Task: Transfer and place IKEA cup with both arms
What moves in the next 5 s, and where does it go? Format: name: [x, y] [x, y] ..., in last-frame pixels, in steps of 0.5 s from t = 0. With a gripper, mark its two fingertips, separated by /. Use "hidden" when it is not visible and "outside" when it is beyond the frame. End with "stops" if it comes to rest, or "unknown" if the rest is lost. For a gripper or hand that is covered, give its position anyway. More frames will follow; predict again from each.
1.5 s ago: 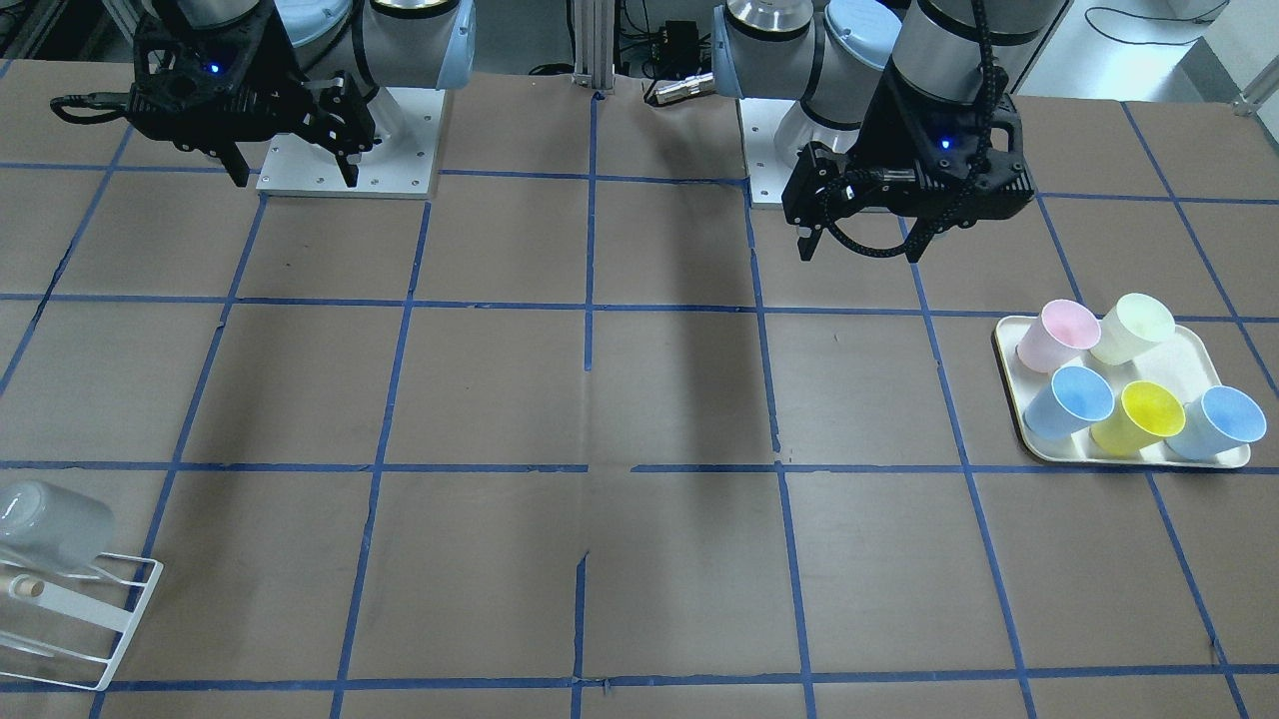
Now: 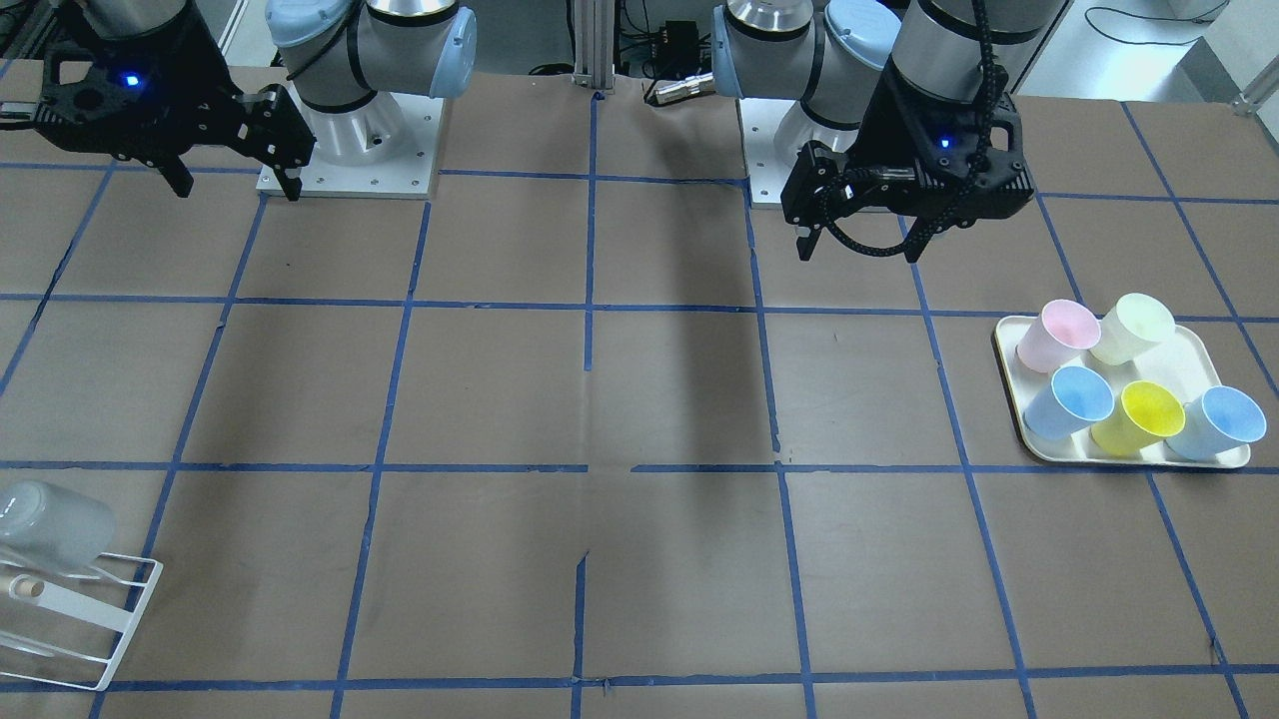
robot's right gripper: [293, 200]/[194, 197] [208, 265]/[102, 267] [116, 364]/[6, 377] [83, 430]/outside [81, 470]/outside [86, 485]/outside [90, 498]/outside [88, 500]/outside [86, 502]/outside [91, 508]/[0, 527] [92, 511]/[2, 530]

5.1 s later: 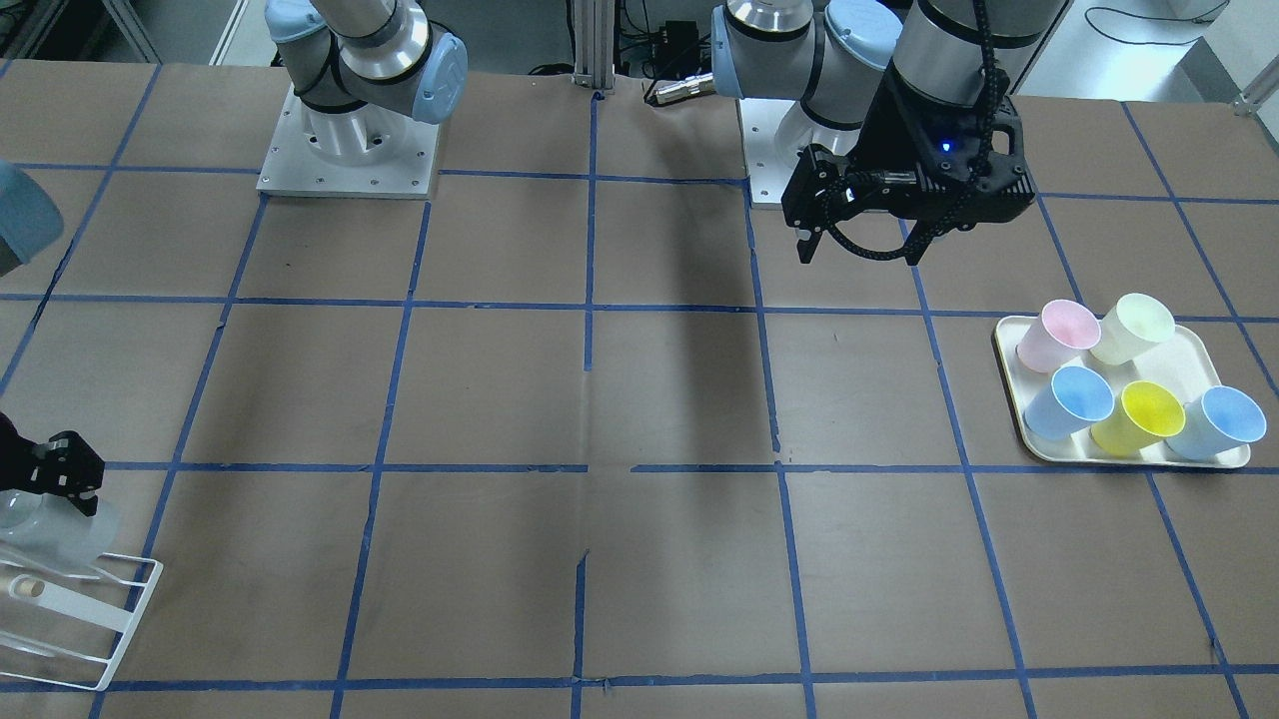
grey plastic cup: [54, 525] [52, 523] [51, 520] [33, 501] [54, 456] [154, 398] [258, 341] [365, 283] [443, 256] [481, 254] [500, 249]
robot's left gripper: [905, 260]/[809, 258] [905, 260]/[809, 258] [905, 260]/[809, 258] [905, 260]/[809, 258] [902, 263]/[813, 255] [885, 265]/[809, 246] [802, 268]/[748, 232] [711, 251]/[685, 201] [636, 231]/[623, 165] [587, 242]/[583, 171] [552, 262]/[542, 192]
robot's right gripper: [92, 511]/[2, 529] [91, 509]/[6, 526] [84, 509]/[10, 524] [57, 490]/outside [7, 432]/outside [112, 372]/[41, 398] [295, 301]/[259, 343] [385, 240]/[374, 293] [420, 229]/[419, 280] [478, 226]/[477, 273] [515, 211]/[511, 258]

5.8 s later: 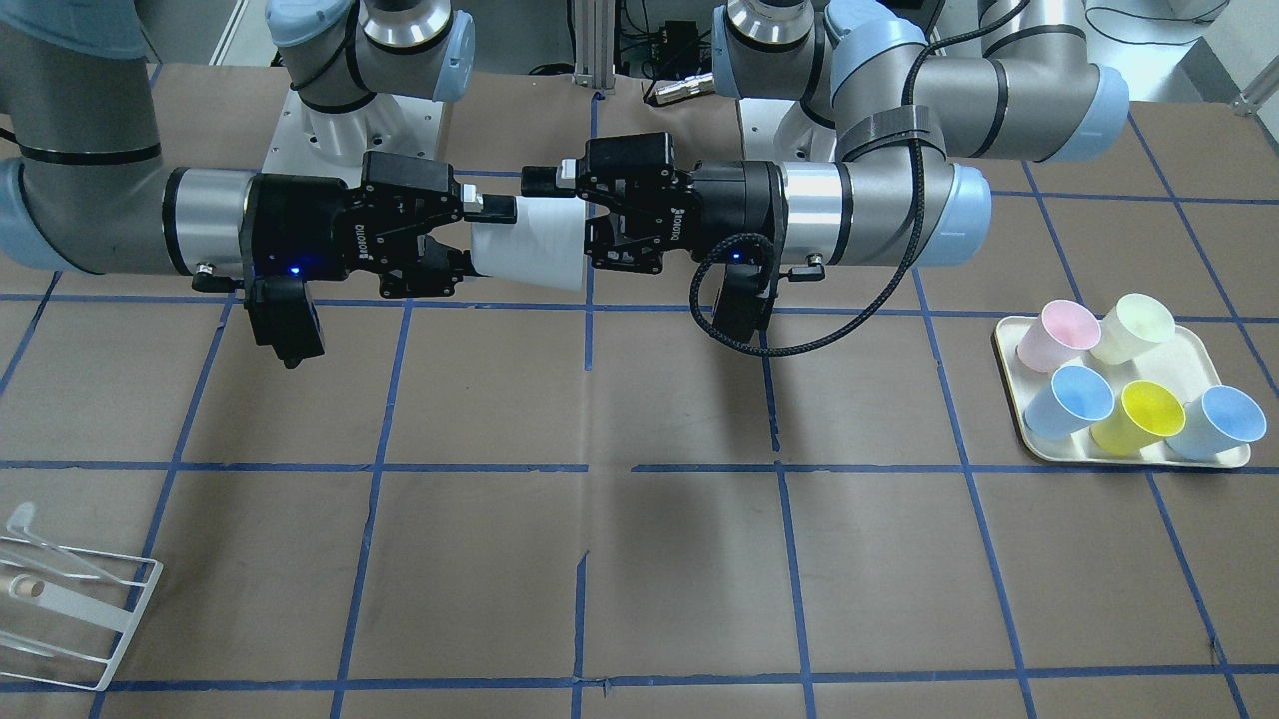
grey plastic cup: [530, 242] [523, 242] [518, 241] [518, 236] [602, 260] [690, 286] [805, 295] [943, 291] [1071, 294] [1158, 291] [1193, 297]
robot's left gripper: [529, 230]/[520, 183] [524, 220]/[518, 197] [522, 211]/[520, 207] [521, 210]/[521, 207] [554, 237]/[553, 235] [648, 275]/[645, 273] [780, 279]/[777, 278] [920, 277]/[916, 276] [1048, 276]/[1045, 274] [1131, 260]/[1128, 257] [1196, 264]/[1194, 261]
robot's right gripper: [516, 212]/[511, 260] [504, 216]/[500, 263] [502, 217]/[498, 264] [486, 206]/[482, 268] [406, 203]/[399, 254] [339, 192]/[309, 225] [304, 184]/[232, 179] [325, 209]/[236, 190] [345, 209]/[254, 192] [359, 207]/[267, 192] [346, 214]/[253, 199]

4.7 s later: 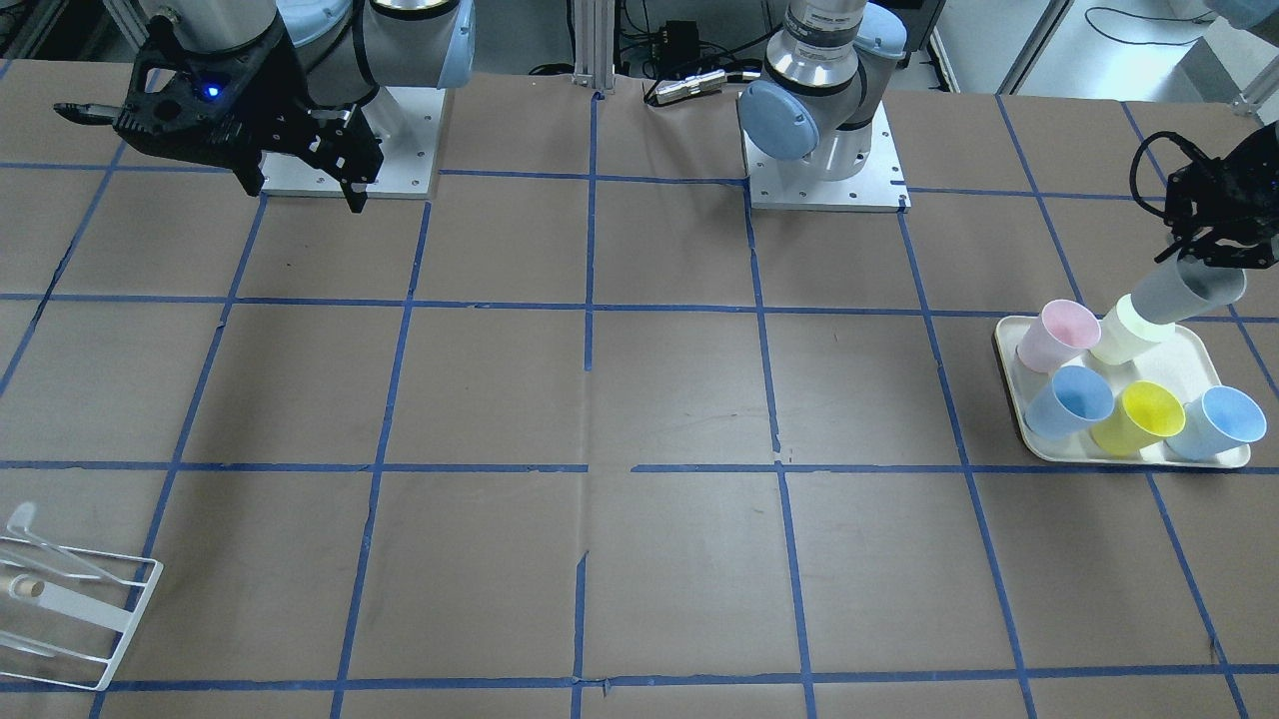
grey plastic cup: [1187, 288] [1198, 304] [1208, 320] [1219, 337] [1200, 336] stops
robot's left gripper: [1160, 262]/[1158, 259] [1219, 270]/[1217, 267] [1232, 285]/[1231, 282] [1211, 312]/[1210, 310] [1194, 325]/[1192, 320] [1232, 332]/[1200, 284] [1242, 313]/[1200, 258] [1238, 274]/[1182, 225] [1188, 243]/[1120, 204] [1091, 237]/[1010, 208] [967, 225]/[878, 207]

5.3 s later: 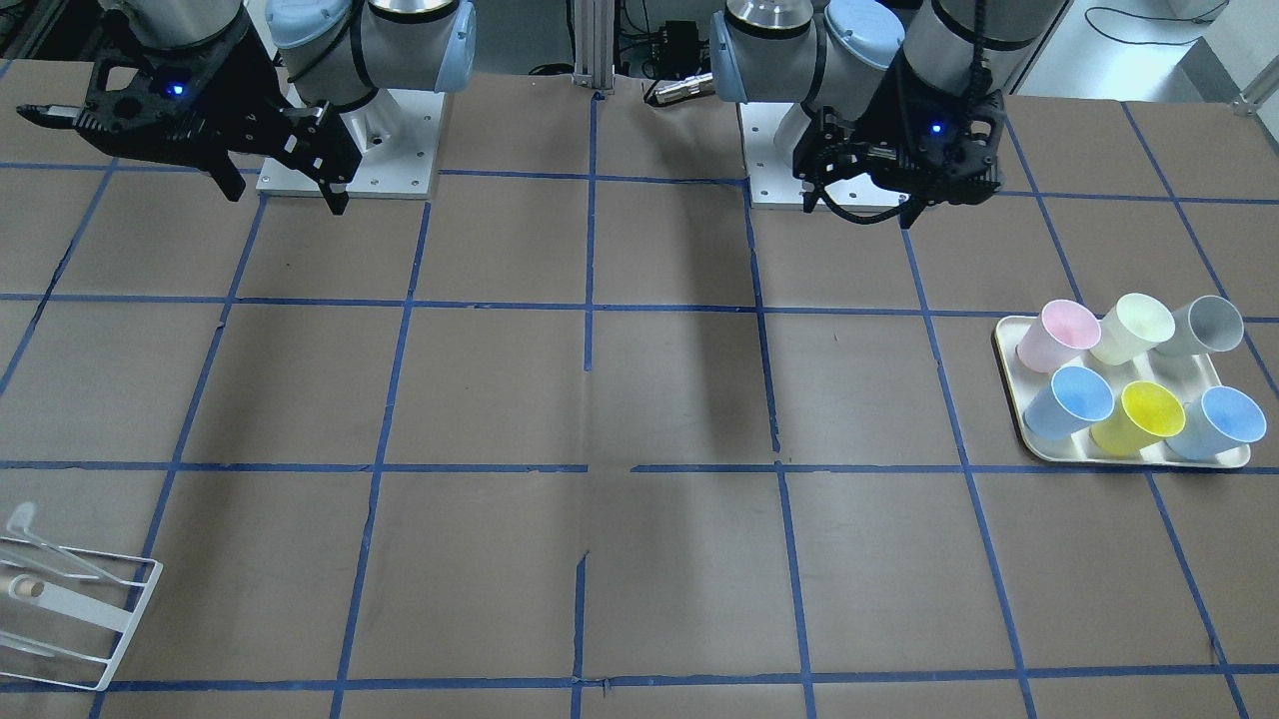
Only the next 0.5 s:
robot's left gripper: [904, 223]/[816, 208] [864, 228]/[774, 213]

